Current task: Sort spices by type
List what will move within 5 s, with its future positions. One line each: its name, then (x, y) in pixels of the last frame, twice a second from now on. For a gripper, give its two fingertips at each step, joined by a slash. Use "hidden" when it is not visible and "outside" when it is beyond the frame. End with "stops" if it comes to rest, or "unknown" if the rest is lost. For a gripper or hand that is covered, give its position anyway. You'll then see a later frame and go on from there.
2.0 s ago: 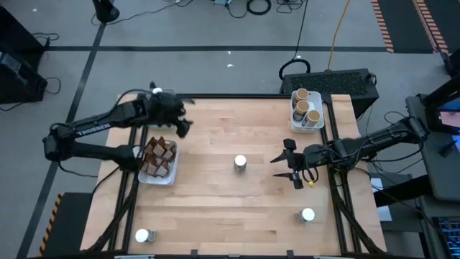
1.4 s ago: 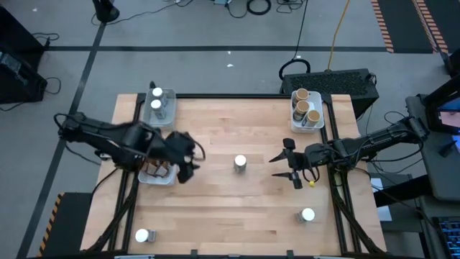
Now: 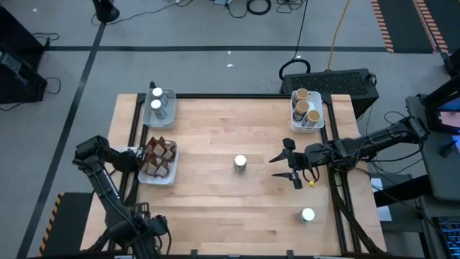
white-lidded spice jar: hidden hidden hidden hidden (153, 238) (157, 191) (161, 144) (165, 97) (164, 99) (165, 101) (166, 104)
robot's left gripper: (145, 227)/(145, 244) (145, 228)/(145, 245) (143, 226)/(143, 242) (143, 228)/(143, 240) (157, 211)/(158, 223) (183, 158)/(189, 167) (166, 114)/(175, 118) (164, 95)/(173, 96) (160, 95)/(169, 97) stops

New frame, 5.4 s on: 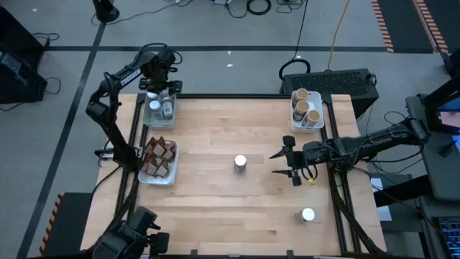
robot's left gripper: (159, 95)/(170, 96) (164, 94)/(175, 96) (163, 100)/(172, 101) (163, 104)/(172, 106) (162, 110)/(171, 111) (163, 107)/(172, 109) (166, 107)/(172, 108) (169, 106)/(170, 106) (164, 104)/(171, 105) (160, 104)/(170, 106) (159, 107)/(168, 109)

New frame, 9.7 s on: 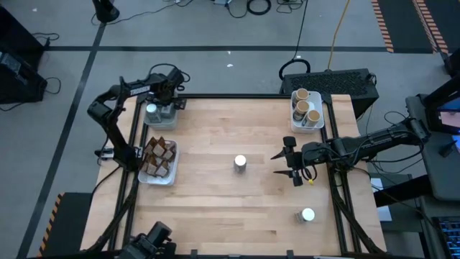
white-lidded spice jar: (167, 107) (168, 109) (173, 110) (174, 110) (175, 105) (181, 94) (191, 92) (215, 121) (235, 145) stops
white-lidded spice jar: (154, 114) (153, 114) (161, 115) stops
robot's left gripper: (162, 106)/(175, 109) (162, 107)/(175, 111) (168, 111)/(179, 115) (169, 111)/(177, 114) (170, 106)/(178, 108) (170, 99)/(179, 101) (189, 93)/(196, 96) (226, 130)/(227, 139) (241, 144)/(240, 155) stops
robot's right gripper: (273, 171)/(271, 160) (273, 171)/(271, 160) (273, 171)/(271, 160) (273, 171)/(270, 160) (273, 171)/(270, 160) (272, 171)/(270, 160) (269, 170)/(267, 158) (265, 167)/(264, 154) (255, 166)/(254, 154) (251, 160)/(251, 148) (247, 154)/(247, 141)

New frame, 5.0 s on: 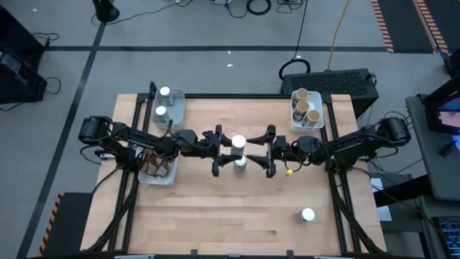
robot's left gripper: (242, 145)/(242, 156) (242, 144)/(242, 154) (242, 143)/(242, 154) (242, 144)/(242, 155) (240, 142)/(241, 157) (237, 137)/(236, 155) (245, 138)/(245, 156) (244, 136)/(245, 153) (246, 138)/(245, 156) stops
robot's right gripper: (247, 154)/(247, 141) (245, 151)/(246, 135) (234, 154)/(235, 137) (234, 152)/(235, 139) (235, 150)/(236, 141) stops

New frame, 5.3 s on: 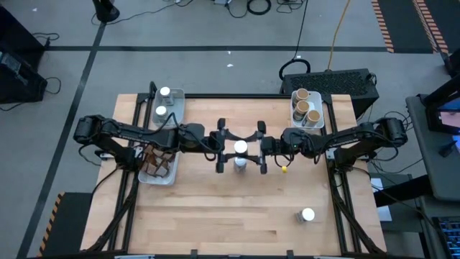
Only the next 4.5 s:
white-lidded spice jar: (241, 151) hidden hidden hidden (175, 102) stops
robot's left gripper: (245, 141)/(245, 153) (224, 116)/(228, 127) (177, 87)/(187, 91) (172, 85)/(181, 87) (171, 89)/(180, 90) (175, 90)/(184, 92) (174, 88)/(187, 91) (192, 86)/(203, 94) (227, 142)/(230, 158) (245, 149)/(252, 163)
robot's right gripper: (238, 154)/(238, 142) (245, 144)/(248, 127) (246, 147)/(247, 130) (247, 151)/(248, 134) (247, 152)/(248, 135) (247, 151)/(248, 134) (247, 151)/(248, 134) (254, 150)/(255, 133) (268, 168)/(265, 150) (270, 170)/(269, 152)

